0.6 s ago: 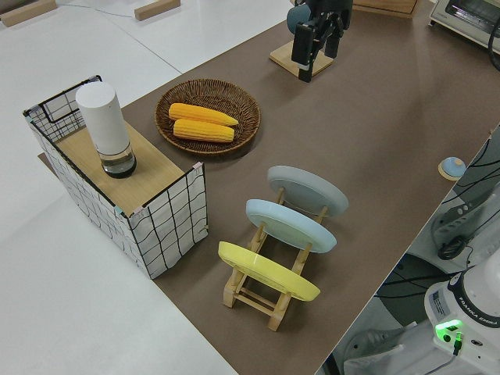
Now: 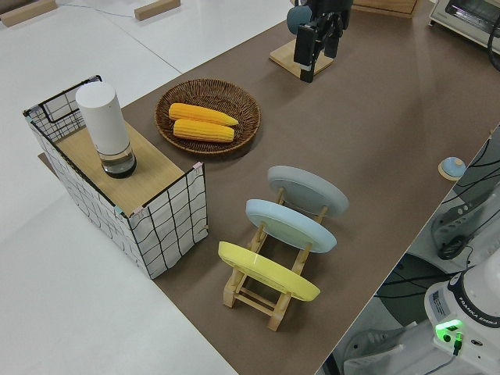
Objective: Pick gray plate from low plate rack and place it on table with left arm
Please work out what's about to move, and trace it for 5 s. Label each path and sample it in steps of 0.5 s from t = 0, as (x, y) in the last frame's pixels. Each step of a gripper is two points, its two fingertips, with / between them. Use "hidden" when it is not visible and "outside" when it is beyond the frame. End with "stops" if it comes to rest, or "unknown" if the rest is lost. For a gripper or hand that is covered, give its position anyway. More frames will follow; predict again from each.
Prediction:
gray plate: (308, 191) (308, 191) (308, 191) (308, 191) (308, 191) (308, 190) (308, 189) (318, 171) (335, 143) (346, 132) (347, 141)
robot's left gripper: (328, 59)/(307, 81) (320, 97)/(299, 113) (316, 140)/(295, 153) (309, 163)/(290, 175) (303, 174)/(292, 182) (299, 182)/(293, 186) (297, 182)/(294, 184) (301, 165)/(298, 167) (320, 138)/(318, 140) (337, 121)/(335, 125) (336, 141)/(334, 145)

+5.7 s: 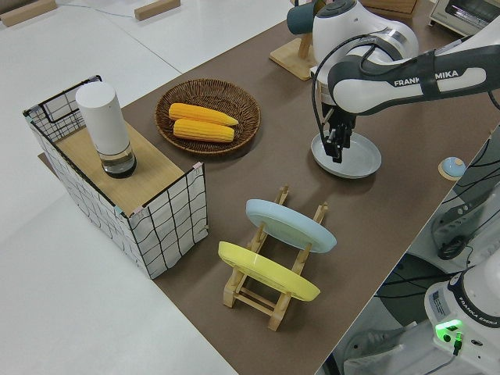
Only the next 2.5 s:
robot's left gripper: (345, 148)/(338, 161) (342, 139)/(328, 162) (325, 97)/(309, 119) (332, 60)/(310, 80) (343, 48)/(320, 68) (343, 48)/(320, 69)

